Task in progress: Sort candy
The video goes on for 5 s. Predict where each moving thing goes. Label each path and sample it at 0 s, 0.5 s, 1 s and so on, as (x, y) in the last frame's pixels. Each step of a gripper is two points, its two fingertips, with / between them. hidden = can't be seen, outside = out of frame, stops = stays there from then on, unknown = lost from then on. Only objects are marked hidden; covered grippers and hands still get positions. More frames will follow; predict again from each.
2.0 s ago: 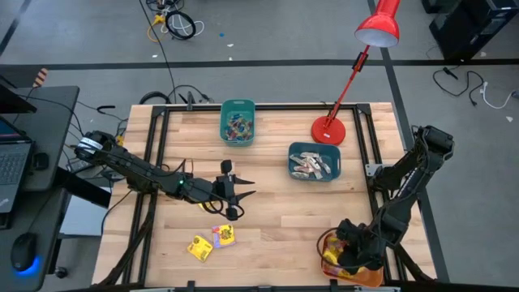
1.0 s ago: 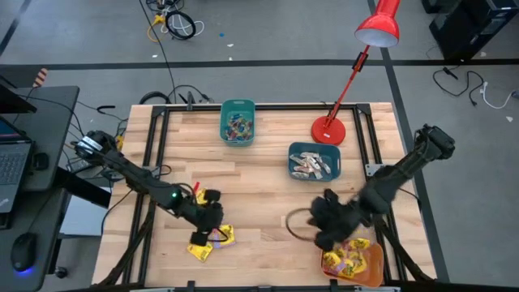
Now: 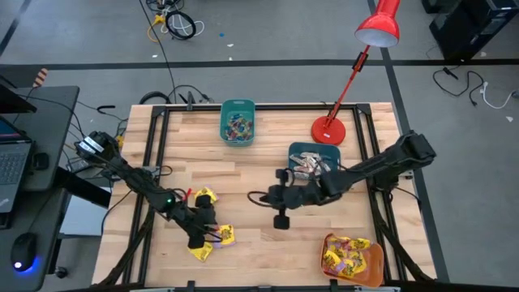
yellow and purple candy packet: (224, 236) (225, 238) (226, 240) (228, 240) (231, 234) (232, 226) (233, 219) stops
robot's left gripper: (217, 224)/(216, 230) (216, 219)/(216, 225) (219, 231)/(218, 233) (220, 240)/(220, 240) (223, 233)/(223, 233) (226, 221)/(226, 221) (223, 213)/(223, 213) (222, 224)/(222, 224) stops
robot's right gripper: (261, 200)/(261, 200) (249, 214)/(249, 214) (247, 214)/(247, 214) (247, 214)/(247, 214) (247, 214)/(247, 214) (247, 209)/(247, 207) (247, 214)/(249, 209) (244, 218)/(246, 214) (245, 215)/(248, 211) (244, 216)/(247, 211) (231, 221)/(234, 216)

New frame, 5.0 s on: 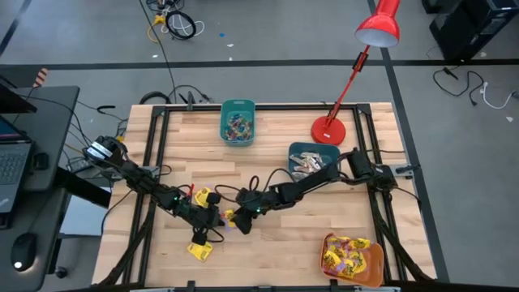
yellow and purple candy packet: (232, 218) (231, 218) (253, 221) (294, 235) (338, 255) (347, 261) (349, 261) (349, 262) hidden hidden (361, 262)
robot's left gripper: (224, 223)/(224, 223) (225, 223)/(225, 223) (224, 226)/(224, 226) (227, 226)/(227, 226) (234, 226)/(234, 226) (236, 228)/(236, 228) (237, 227)/(237, 227) (237, 227)/(237, 227) (235, 230)/(235, 231) (211, 215)/(211, 215) (197, 189)/(197, 189)
robot's right gripper: (231, 221)/(234, 216) (237, 214)/(237, 214) (245, 212)/(245, 212) (292, 224)/(292, 224) (355, 248)/(355, 248) (364, 259)/(364, 259) (363, 257)/(362, 255) (366, 255)/(366, 247) (342, 244)/(341, 235) (288, 212)/(290, 204) (255, 204)/(256, 196)

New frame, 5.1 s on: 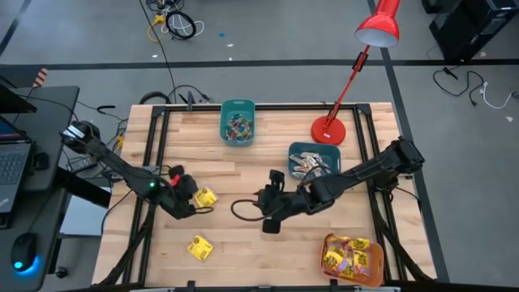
yellow candy packet: (205, 197) (209, 203) (214, 209) (220, 217) (224, 219) (224, 220) (223, 221) stops
robot's left gripper: (197, 189)/(197, 189) (199, 190)/(199, 190) (211, 203)/(211, 203) (217, 210)/(217, 211) (221, 213)/(221, 213) (221, 213)/(221, 214) (221, 212)/(221, 213) (225, 213)/(225, 214) (223, 210)/(223, 211) (223, 205)/(224, 211) (222, 205)/(223, 212)
robot's right gripper: (254, 204)/(255, 196) (249, 208)/(250, 201) (243, 215)/(243, 207) (229, 228)/(228, 218) (232, 226)/(230, 215) (232, 225)/(232, 221) (234, 227)/(234, 226) (235, 225)/(235, 225) (232, 229)/(231, 222) stops

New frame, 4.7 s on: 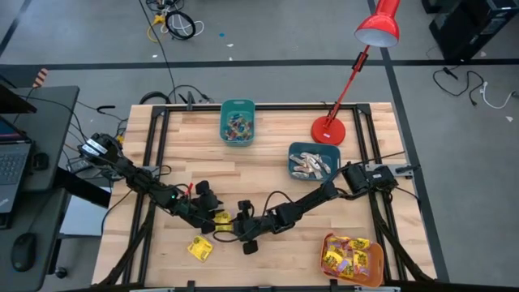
yellow candy packet: (223, 221) (221, 225) (241, 221) (277, 231) (322, 244) (347, 251) (345, 258) (342, 266) stops
robot's left gripper: (223, 204)/(224, 210) (221, 205)/(222, 211) (216, 193)/(217, 200) (216, 190)/(218, 197) (218, 191)/(220, 198) (220, 190)/(221, 197) (220, 189)/(221, 196) (220, 190)/(221, 197) (199, 231)/(197, 237) (189, 233)/(188, 239) (186, 235)/(186, 241)
robot's right gripper: (231, 232)/(230, 223) (230, 229)/(230, 229) (244, 225)/(244, 225) (278, 232)/(278, 232) (328, 250)/(328, 250) (360, 256)/(360, 256) (354, 260)/(354, 260) (354, 261)/(357, 257) (336, 233)/(338, 228) (313, 209)/(314, 203) (303, 213)/(305, 207)

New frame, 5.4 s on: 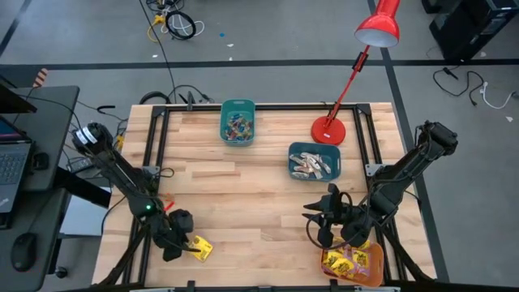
yellow candy packet: (200, 248) (200, 248) (207, 243) (214, 235) (225, 228) (225, 228) (225, 228) (225, 228) (225, 228) (232, 223) (241, 212)
robot's left gripper: (188, 242)/(187, 248) (189, 243)/(189, 249) (189, 242)/(189, 242) (202, 234)/(202, 234) (215, 223)/(215, 223) (215, 233)/(214, 235) (223, 236)/(220, 246) (222, 231)/(221, 239) (220, 233)/(220, 233) (225, 228)/(225, 228) (233, 217)/(233, 217)
robot's right gripper: (303, 214)/(304, 208) (302, 214)/(304, 208) (302, 213)/(303, 206) (297, 211)/(299, 204) (269, 212)/(270, 205) (257, 210)/(257, 204) (257, 210)/(257, 203) (257, 210)/(257, 203) (257, 211)/(257, 204) (252, 220)/(251, 211) (252, 224)/(250, 212)

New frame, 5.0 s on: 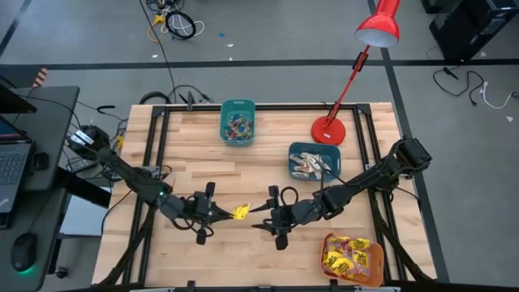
yellow candy packet: (241, 212) (242, 214) (242, 214) (262, 219) (288, 227) (335, 248) (348, 260) (351, 265) (355, 271) stops
robot's left gripper: (233, 217)/(233, 217) (235, 218)/(235, 218) (237, 210)/(237, 210) (238, 209)/(237, 212) (238, 207)/(238, 210) (238, 206)/(238, 209) (238, 204)/(238, 207) (238, 203)/(238, 206) (238, 201)/(238, 204) (239, 209)/(238, 212) (239, 208)/(238, 211)
robot's right gripper: (252, 224)/(250, 212) (249, 216)/(248, 204) (248, 219)/(247, 216) (253, 212)/(253, 212) (297, 228)/(297, 228) (347, 259)/(347, 259) (356, 264)/(356, 264) (364, 265)/(366, 261) (342, 246)/(345, 241) (314, 224)/(315, 218) (352, 239)/(352, 239)

